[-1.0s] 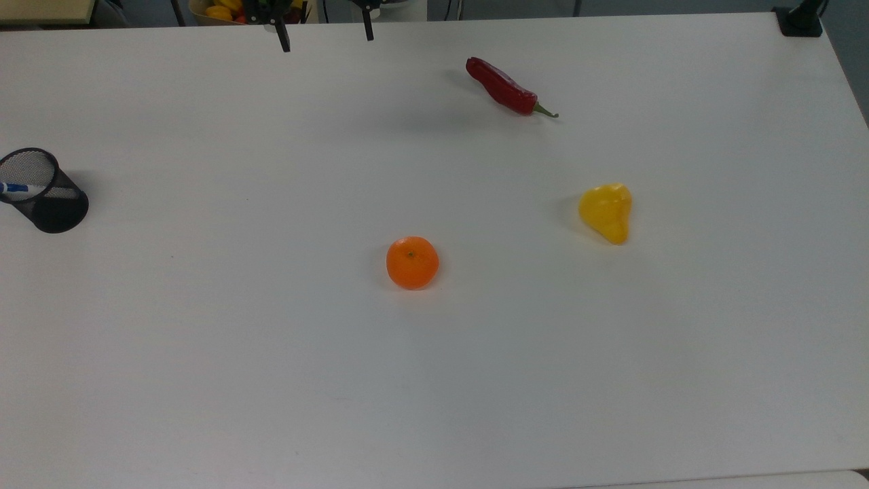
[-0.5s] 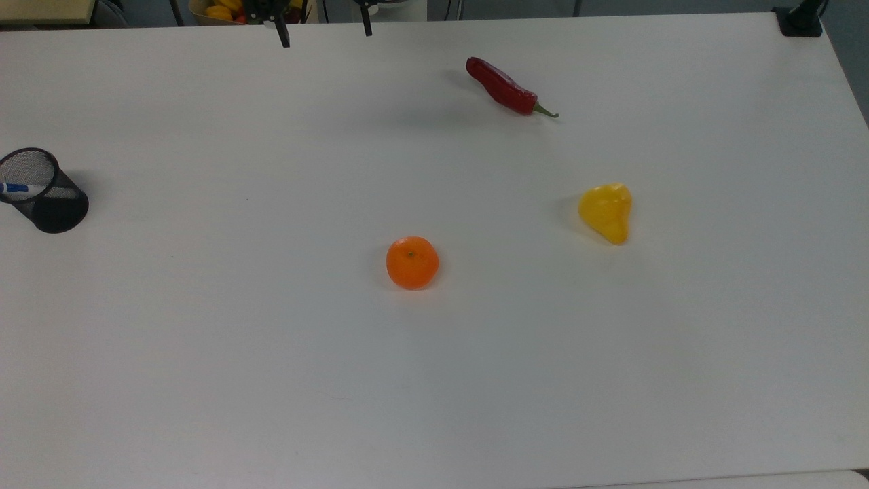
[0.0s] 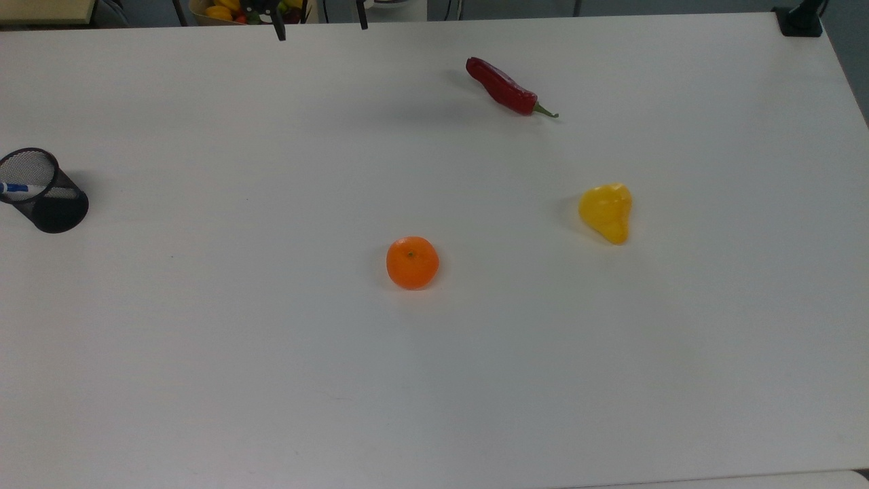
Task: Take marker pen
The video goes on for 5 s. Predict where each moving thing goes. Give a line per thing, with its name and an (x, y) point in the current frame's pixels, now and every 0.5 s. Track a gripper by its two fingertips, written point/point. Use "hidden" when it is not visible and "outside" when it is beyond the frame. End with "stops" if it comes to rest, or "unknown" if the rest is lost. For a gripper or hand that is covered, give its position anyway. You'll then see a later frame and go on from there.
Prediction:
gripper: (287, 42)/(361, 29) (224, 20)/(303, 15) (72, 4)/(162, 15) outside/(32, 72) outside outside outside outside outside outside outside

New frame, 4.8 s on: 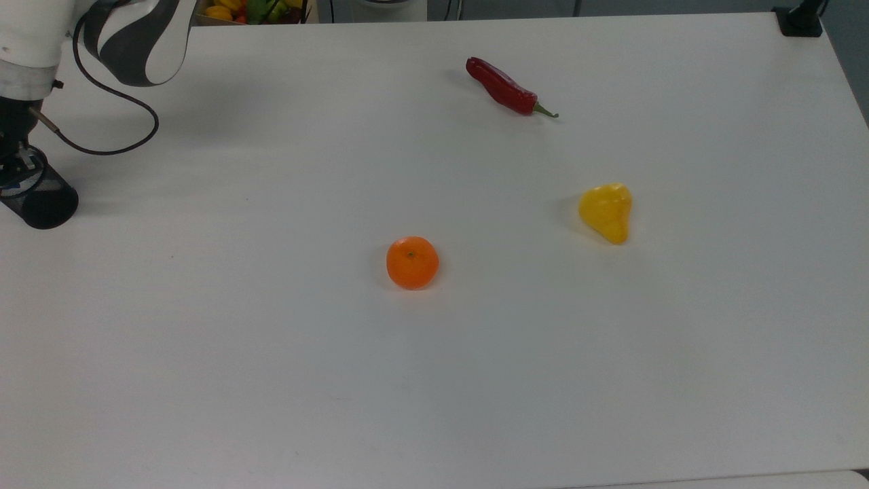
blue and white marker pen: (26, 187) (10, 172) (1, 139) (110, 116) (286, 113) (416, 117) (458, 142) (478, 162) (480, 172) stops
gripper: outside outside outside (55, 136)/(67, 140) (276, 142)/(289, 143) (414, 151)/(426, 150) (463, 175)/(473, 173) (475, 201)/(485, 199) (463, 207)/(495, 199) (445, 197)/(504, 185) (403, 102)/(470, 98)

